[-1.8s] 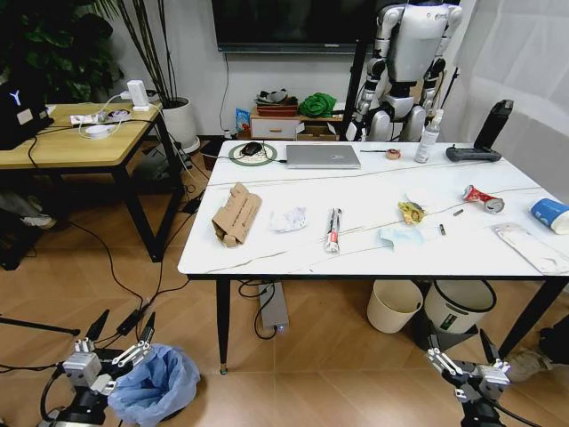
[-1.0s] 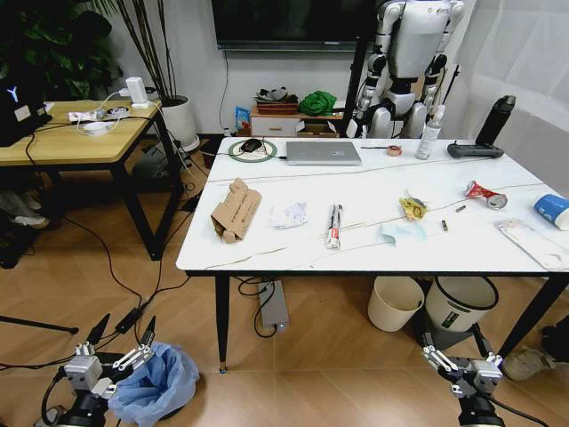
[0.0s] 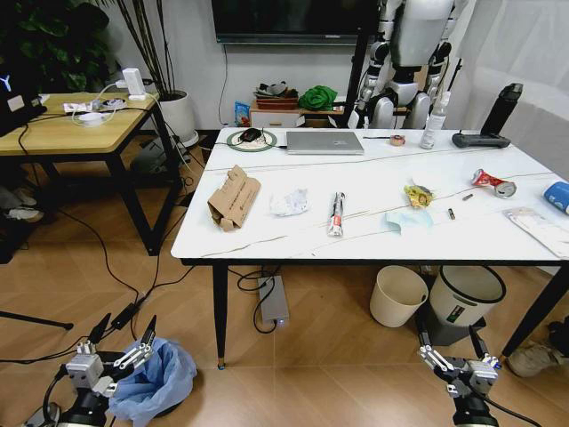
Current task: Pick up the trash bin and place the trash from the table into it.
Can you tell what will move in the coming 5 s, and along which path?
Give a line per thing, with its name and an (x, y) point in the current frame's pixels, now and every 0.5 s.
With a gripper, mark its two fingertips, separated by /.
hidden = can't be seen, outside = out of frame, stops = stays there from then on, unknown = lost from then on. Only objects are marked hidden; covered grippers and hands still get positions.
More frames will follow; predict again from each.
trash bin with blue liner: (152, 380) (151, 378) (150, 376) (148, 374) (147, 371) (144, 369) (141, 367) (137, 364) (131, 362) (124, 359) (122, 358)
silver and red tube-shaped wrapper: (337, 214) (338, 209) (339, 203) (340, 196) (342, 189) (344, 181) (345, 174) (347, 166) (349, 157) (350, 149) (352, 141)
crushed brown cardboard box: (234, 198) (233, 192) (232, 186) (231, 180) (230, 173) (228, 165) (227, 158) (226, 149) (224, 141) (223, 133) (221, 124)
robot's left gripper: (111, 316)/(152, 318) (109, 318)/(150, 320) (109, 319)/(150, 320) (112, 320)/(153, 320) (113, 322)/(153, 322) (116, 321)/(155, 322) (117, 320)/(156, 322) (114, 322)/(154, 323) (111, 324)/(151, 324) (110, 325)/(149, 326) (57, 351)/(101, 345)
robot's right gripper: (467, 329)/(425, 324) (464, 329)/(422, 324) (463, 327)/(422, 323) (459, 325)/(418, 320) (445, 320)/(405, 316) (444, 320)/(403, 316) (439, 317)/(399, 314) (434, 315)/(395, 313) (433, 315)/(394, 312) stops

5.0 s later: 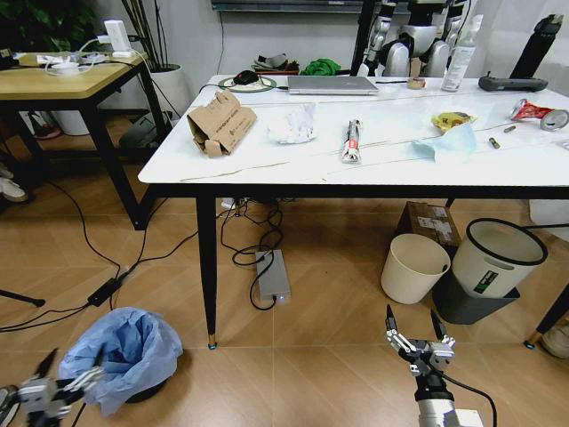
trash bin with blue liner: (122, 358) (122, 358) (122, 358) (122, 358) (124, 359) (132, 363) (155, 363) (189, 367) (212, 374) (211, 370) (210, 366)
silver and red tube-shaped wrapper: (352, 141) (352, 141) (352, 142) (352, 142) (352, 142) (353, 143) (353, 143) (355, 146) (364, 154) (375, 162) (376, 168)
crushed brown cardboard box: (221, 124) (221, 124) (222, 124) (222, 125) (222, 125) (223, 125) (223, 125) (226, 128) (238, 134) (252, 140) (255, 146)
robot's left gripper: (57, 351)/(101, 345) outside/(24, 340) (25, 372)/(67, 355) (63, 371)/(96, 355) (77, 365)/(93, 358) (81, 366)/(82, 365) (114, 339)/(115, 339) (147, 344)/(148, 344) (167, 350)/(167, 350) (167, 341)/(168, 341) (167, 337)/(168, 337)
robot's right gripper: (429, 313)/(391, 310) (424, 316)/(387, 313) (413, 317)/(378, 314) (413, 318)/(378, 314) (416, 317)/(381, 314) (415, 316)/(380, 313) (415, 315)/(380, 312) (420, 316)/(384, 313) (430, 319)/(392, 316) (433, 323)/(395, 320) (433, 323)/(395, 320)

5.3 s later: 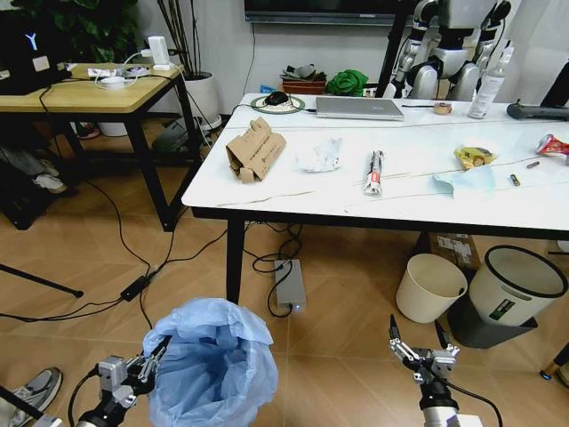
trash bin with blue liner: (212, 366) (211, 369) (214, 370) (222, 368) (237, 371) stops
silver and red tube-shaped wrapper: (374, 173) (372, 181) (370, 188) (368, 196) (366, 203) (364, 209) (362, 215) (361, 221) (358, 226) (357, 232) (356, 237)
crushed brown cardboard box: (255, 150) (257, 159) (257, 166) (258, 174) (258, 181) (258, 187) (258, 193) (259, 200) (260, 205) (260, 210) (260, 216)
robot's left gripper: (166, 336)/(167, 336) (166, 340)/(167, 340) (169, 342)/(169, 342) (180, 335)/(180, 335) (193, 335)/(194, 335) (187, 351)/(187, 351) (184, 346)/(185, 346) (187, 342)/(187, 342) (187, 343)/(188, 343) (191, 341)/(192, 341) (192, 342)/(193, 342)
robot's right gripper: (433, 322)/(395, 319) (433, 322)/(395, 320) (444, 325)/(404, 322) (478, 322)/(431, 320) (498, 322)/(447, 319) (497, 311)/(446, 307) (490, 306)/(441, 302) (490, 308)/(440, 304) (486, 310)/(437, 306) stops

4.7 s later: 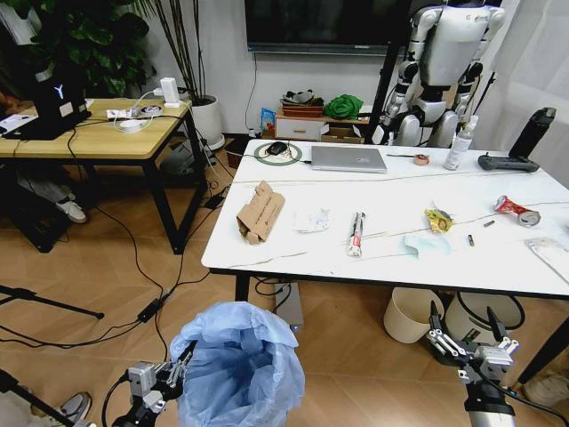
trash bin with blue liner: (239, 370) (238, 370) (239, 370) (239, 370) (233, 373) (232, 371) (231, 368) (218, 369) (204, 369) (191, 369) (188, 360)
silver and red tube-shaped wrapper: (357, 234) (355, 239) (355, 244) (367, 247) (370, 248) (368, 247) (365, 246) (360, 245) (354, 244) (349, 243) (349, 243)
crushed brown cardboard box: (260, 213) (260, 218) (262, 222) (275, 223) (278, 222) (276, 222) (273, 222) (267, 222) (262, 222) (256, 222) (256, 222)
robot's left gripper: (192, 342)/(192, 342) (192, 342)/(192, 342) (192, 342)/(193, 342) (193, 341)/(193, 341) (191, 343)/(191, 343) (182, 341)/(182, 341) (184, 341)/(184, 341) (185, 337)/(186, 337) (176, 345)/(177, 345) (141, 354)/(141, 354) (134, 353)/(135, 353)
robot's right gripper: (485, 310)/(436, 306) (485, 310)/(437, 307) (486, 310)/(437, 307) (486, 310)/(438, 306) (484, 311)/(436, 307) (480, 311)/(433, 307) (480, 311)/(433, 307) (481, 312)/(434, 308) (444, 282)/(406, 274) (410, 252)/(375, 253) (368, 249)/(337, 249)

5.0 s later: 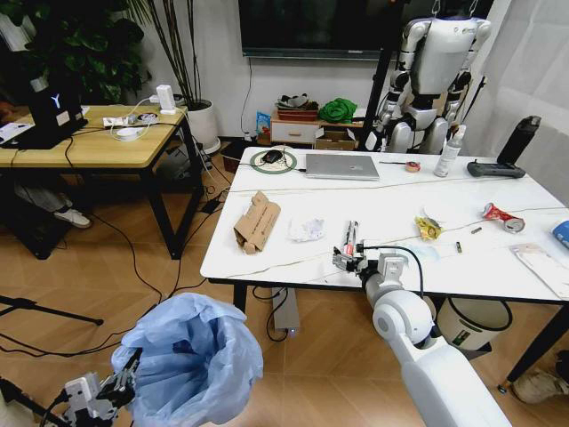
trash bin with blue liner: (188, 360) (196, 354) (202, 354) (208, 353) (220, 351) (230, 347) (233, 343) (233, 343) (234, 346) (233, 353) (228, 356)
silver and red tube-shaped wrapper: (349, 243) (349, 243) (357, 230) (366, 218) (294, 238) (233, 267) (226, 293) (227, 313) (227, 316) (227, 327) (223, 330)
robot's left gripper: (134, 353)/(135, 353) (144, 341)/(145, 341) (143, 339)/(143, 339) (155, 339)/(155, 339) (165, 334)/(166, 334) (188, 323)/(188, 323) (189, 312)/(190, 312) (186, 316)/(187, 316) (182, 324)/(183, 324) (186, 330)/(186, 330) (180, 331)/(181, 331)
robot's right gripper: (368, 249)/(337, 249) (363, 252)/(341, 252) (351, 257)/(345, 257) (370, 243)/(370, 243) (305, 246)/(305, 246) (254, 311)/(254, 311) (256, 314)/(253, 318) (290, 254)/(269, 272) (310, 236)/(278, 251) (312, 241)/(281, 255) (296, 230)/(263, 235)

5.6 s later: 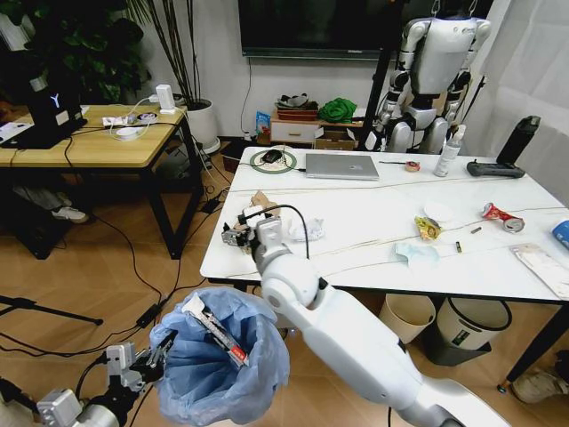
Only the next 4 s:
trash bin with blue liner: (221, 357) (220, 355) (220, 354) (220, 354) (220, 352) (220, 351) (219, 349) (216, 346) (213, 344)
crushed brown cardboard box: (256, 222) (256, 222) (257, 222) (256, 221) (231, 212) (207, 204) (192, 216) (193, 260) (193, 304)
robot's right gripper: (262, 215)/(229, 225) (252, 223)/(222, 234) (253, 222)/(234, 229) (249, 226)/(245, 227) (262, 225)/(262, 225) (255, 198)/(255, 198) (219, 260)/(219, 260) (222, 315)/(222, 315) (227, 326)/(227, 326)

